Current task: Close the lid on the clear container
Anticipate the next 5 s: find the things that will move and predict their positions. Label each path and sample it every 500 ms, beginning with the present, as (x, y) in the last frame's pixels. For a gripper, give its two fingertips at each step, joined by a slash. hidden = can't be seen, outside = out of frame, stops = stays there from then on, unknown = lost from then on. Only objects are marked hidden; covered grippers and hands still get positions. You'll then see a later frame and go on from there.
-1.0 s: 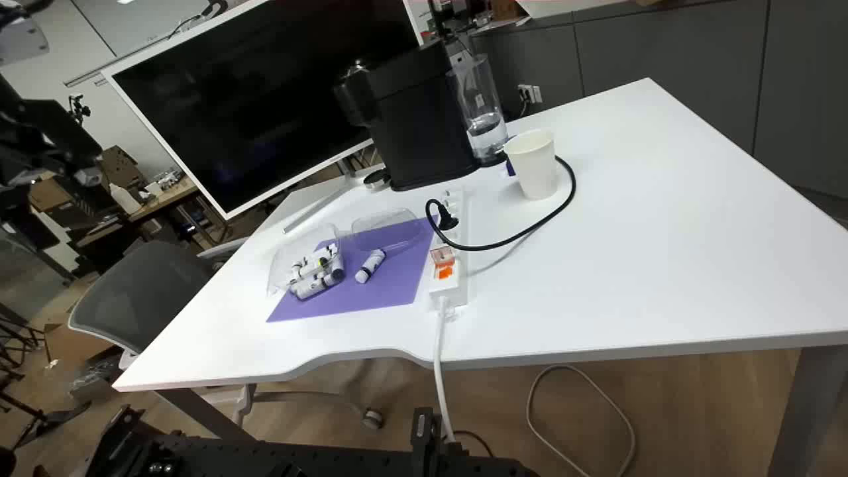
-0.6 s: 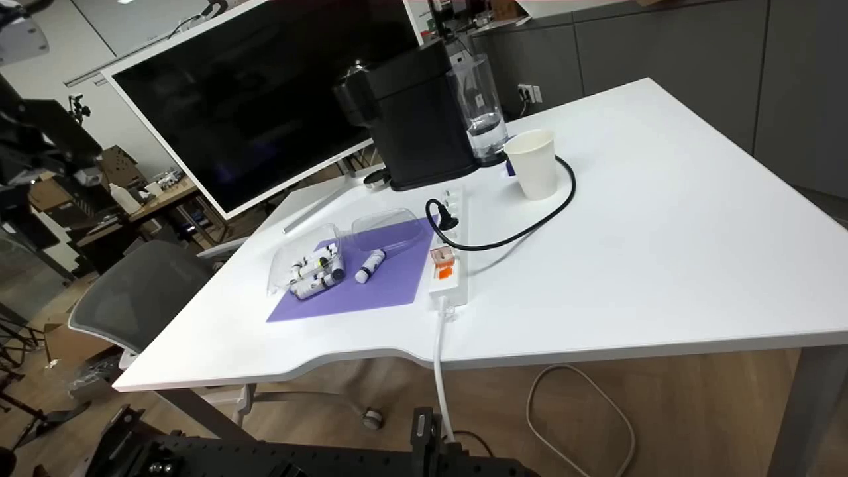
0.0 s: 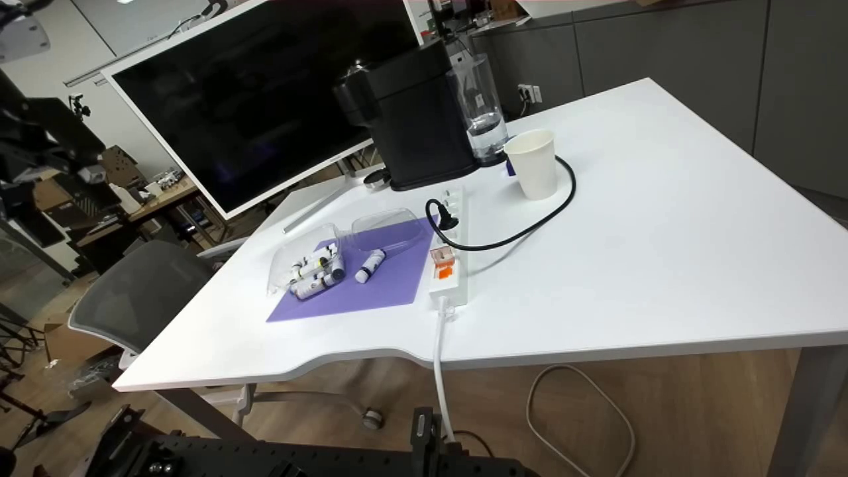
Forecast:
gripper: (111, 205)/(58, 239) (196, 190)/(152, 205) (304, 193)/(266, 184) (343, 194)/(315, 174) (350, 196)/(326, 168) (372, 215)/(354, 177) (387, 245)/(371, 207) (395, 260)/(379, 224) (401, 256)/(384, 223) (400, 253)/(381, 221) (394, 251)/(373, 220)

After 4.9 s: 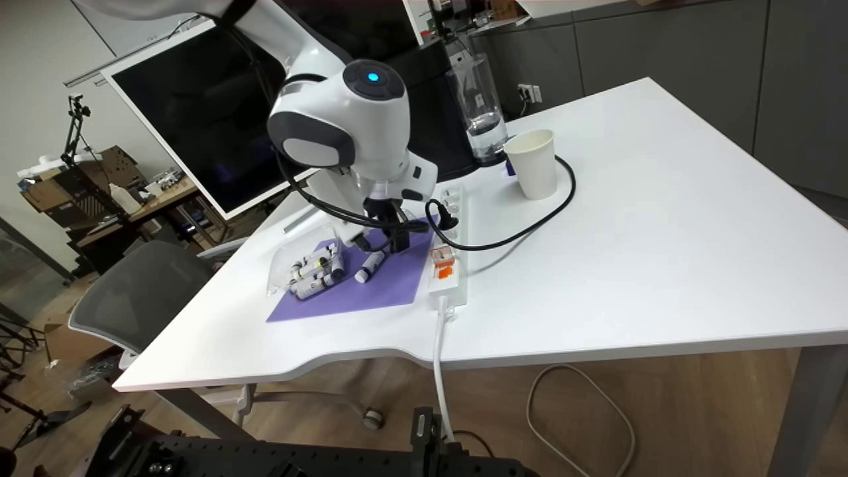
clear plastic container lid: (384, 231) (381, 228) (375, 223) (364, 219) (354, 215) (345, 216) (336, 218) (328, 220) (318, 232) (306, 252) (306, 254)
gripper: (396, 252)/(375, 220) (389, 249)/(365, 219) (390, 238)/(362, 210) (384, 226)/(350, 203) (372, 214)/(332, 200) (361, 203)/(318, 197) (341, 202)/(296, 202) (324, 206)/(279, 211) (309, 210)/(264, 222) (291, 232)/(246, 247) (307, 252)/(265, 267)

